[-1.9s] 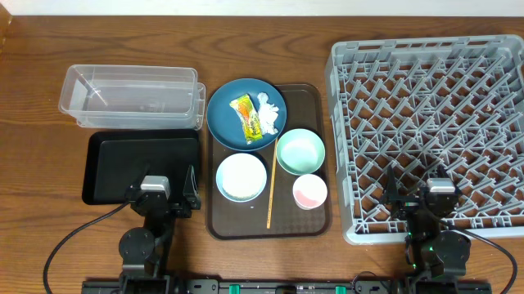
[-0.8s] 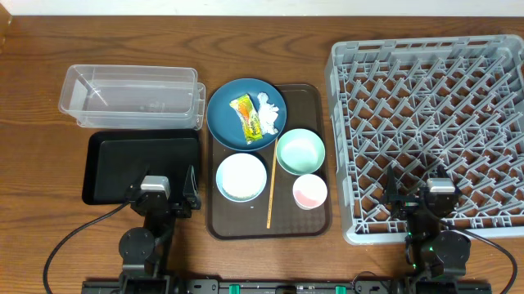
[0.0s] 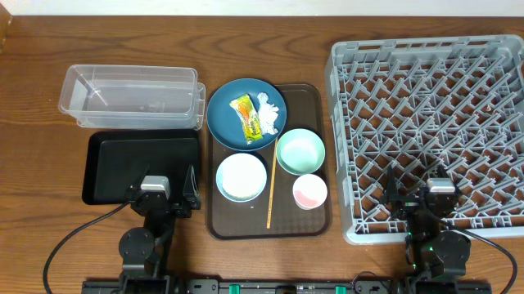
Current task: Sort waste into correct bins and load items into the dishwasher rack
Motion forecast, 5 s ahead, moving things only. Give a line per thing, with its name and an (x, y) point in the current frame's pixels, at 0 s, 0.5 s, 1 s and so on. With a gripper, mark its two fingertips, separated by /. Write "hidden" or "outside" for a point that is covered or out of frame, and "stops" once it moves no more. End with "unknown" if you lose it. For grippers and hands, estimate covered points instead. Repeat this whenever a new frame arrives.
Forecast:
robot's left gripper: (152, 166)/(191, 168) (152, 166)/(191, 168) (155, 172)/(193, 172) (159, 163)/(197, 161) (161, 160)/(200, 155) (193, 111)/(229, 111) (233, 111)/(261, 114) (239, 125)/(256, 127) (250, 133)/(251, 133) (208, 93)/(209, 93) (152, 84)/(169, 80)

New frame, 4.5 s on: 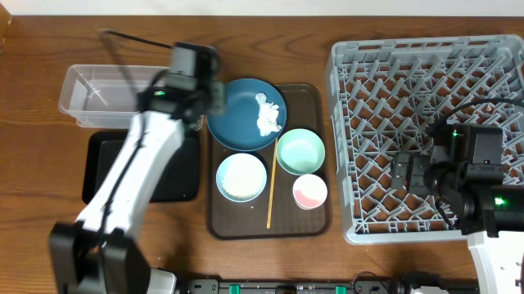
crumpled white tissue: (268, 114) (268, 114) (268, 114) (257, 107) (230, 87) (209, 72) hidden (147, 96) stops
robot's left gripper: (208, 93)/(209, 93) (152, 84)/(169, 80) (223, 89)/(243, 91) (255, 122)/(273, 126) (257, 131)/(258, 131) (174, 85)/(175, 85) (153, 100)/(170, 96) (217, 141)/(236, 142) (254, 170)/(273, 174) (264, 187)/(271, 189) (256, 189)/(257, 190)

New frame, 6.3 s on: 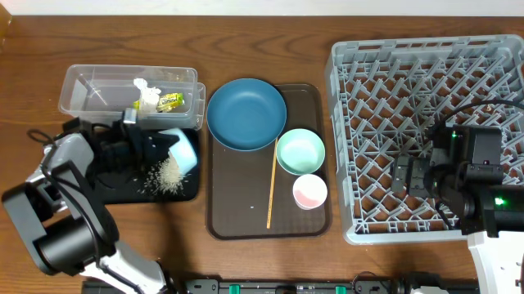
light blue bowl: (179, 150) (177, 147) (176, 144) (173, 144) (171, 145) (168, 141) (173, 158) (213, 170) (242, 181) (247, 182) (247, 182)
robot's left gripper: (176, 138)/(176, 137) (166, 130)/(166, 129) (166, 130)/(165, 129) (165, 131)/(165, 131) (161, 131)/(161, 130) (159, 129)/(159, 128) (169, 146)/(170, 145) (240, 172)/(241, 172) (258, 187)/(271, 191) (267, 166)/(283, 172) (288, 185)/(303, 193)

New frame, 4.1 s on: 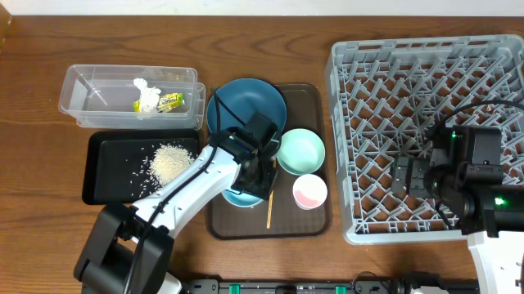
pink cup: (309, 192) (309, 192) (309, 192) (296, 174) (280, 134) (289, 126) (299, 132) (303, 136) (318, 136) (344, 136) (428, 150)
robot's left gripper: (256, 187)/(271, 192) (271, 169)/(287, 175) (289, 188)/(304, 196) (290, 190)/(291, 190) (259, 129)/(260, 129) (270, 126)/(270, 126) (286, 134)/(286, 134) (287, 135)/(287, 135) (285, 136)/(289, 133) (244, 163)/(265, 157) (201, 153)/(230, 152)
robot's right gripper: (391, 168)/(437, 172) (391, 168)/(437, 172) (391, 168)/(437, 173) (391, 169)/(437, 173) (389, 149)/(433, 154) (334, 147)/(344, 128) (319, 153)/(319, 129) (310, 153)/(309, 133) (309, 149)/(312, 135) (336, 156)/(352, 152) (434, 139)/(459, 147)

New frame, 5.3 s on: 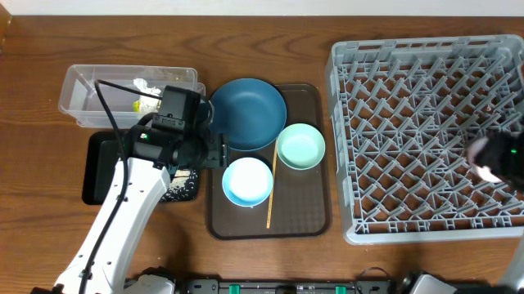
pink cup: (487, 160) (508, 178) (505, 181) (499, 182) (493, 184) (486, 183) (489, 181) stops
mint green bowl: (300, 146) (300, 146) (300, 146) (300, 146) (300, 146) (300, 146) (300, 146) (300, 146) (299, 148) (297, 150) (292, 156)
robot's left gripper: (200, 153)/(229, 152) (200, 153)/(229, 152) (199, 153)/(229, 152) (199, 153)/(229, 152) (199, 153)/(229, 152) (199, 153)/(229, 152) (198, 154)/(230, 153) (197, 155)/(229, 154) (159, 168)/(192, 158) (154, 169)/(187, 158) (154, 169)/(187, 158)
robot's right gripper: (481, 159)/(504, 175) (510, 170)/outside (509, 165)/outside (500, 169)/(517, 190) (494, 174)/(510, 194) (483, 164)/(503, 190) (404, 121)/(427, 126) (310, 126)/(332, 115) (300, 140)/(323, 132) (307, 146)/(324, 141) (304, 156)/(313, 153)

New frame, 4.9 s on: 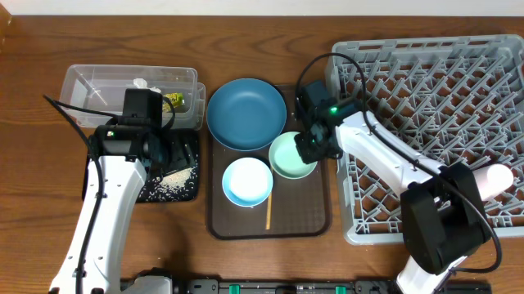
mint green bowl: (293, 155) (290, 159) (289, 165) (331, 136) (373, 107) (398, 89) hidden hidden hidden hidden hidden
robot's left gripper: (154, 169)/(187, 158) (154, 169)/(187, 158) (154, 170)/(187, 158) (154, 170)/(187, 158) (154, 170)/(187, 158) (144, 171)/(177, 157) (123, 176)/(154, 157) stops
robot's right gripper: (304, 155)/(315, 151) (307, 157)/(313, 156) (310, 160)/(310, 160) (328, 146)/(328, 146) (402, 109)/(402, 109) (485, 89)/(485, 89) outside outside outside (495, 120)/(501, 120) (480, 108)/(504, 113)

